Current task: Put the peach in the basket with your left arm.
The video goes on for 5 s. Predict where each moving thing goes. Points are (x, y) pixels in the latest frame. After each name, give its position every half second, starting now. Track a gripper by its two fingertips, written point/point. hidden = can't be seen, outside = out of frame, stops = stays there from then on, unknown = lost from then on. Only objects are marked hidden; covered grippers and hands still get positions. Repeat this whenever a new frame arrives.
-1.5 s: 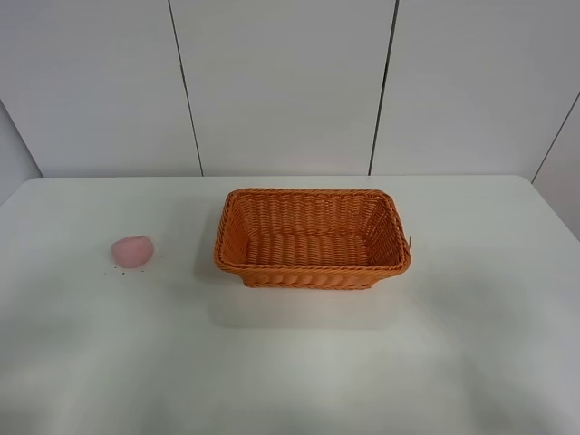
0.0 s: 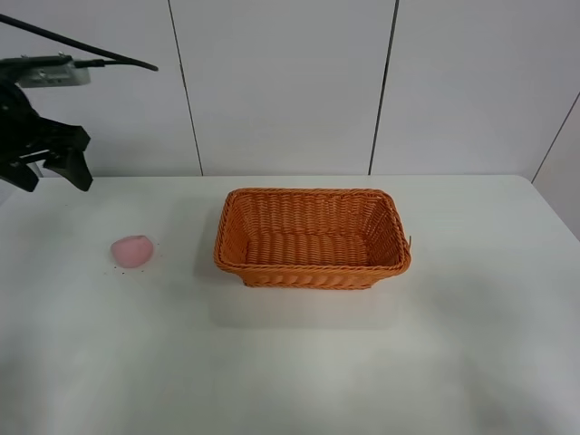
pink peach: (132, 251) (132, 251) (132, 251) (128, 236) (121, 210) (130, 184) (199, 160) (294, 192) (314, 237) (309, 253) (308, 256)
black robot gripper: (32, 191)/(86, 190) (82, 221)/(128, 218) (109, 243)/(150, 239) (111, 234)/(143, 232) (108, 208)/(129, 211) (119, 182)/(131, 188) (188, 156)/(198, 163) (284, 189)/(294, 197) (306, 234)/(316, 242) (295, 229)/(328, 243) (260, 154)/(303, 162)

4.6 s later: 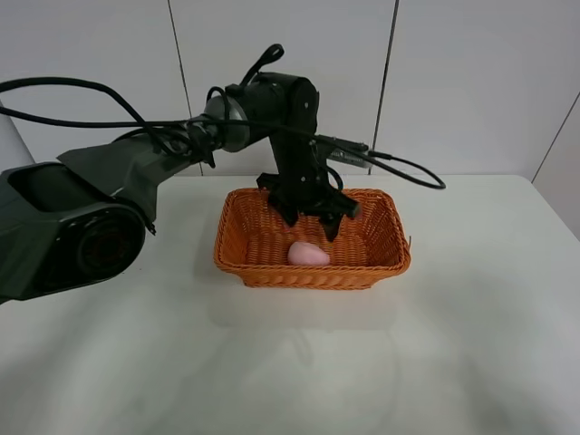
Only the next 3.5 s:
black robot gripper: (292, 226)/(331, 241) (243, 153)/(286, 160) (157, 147)/(199, 149) (109, 154)/(151, 153) (71, 174)/(117, 175) (2, 236)/(47, 244) outside outside

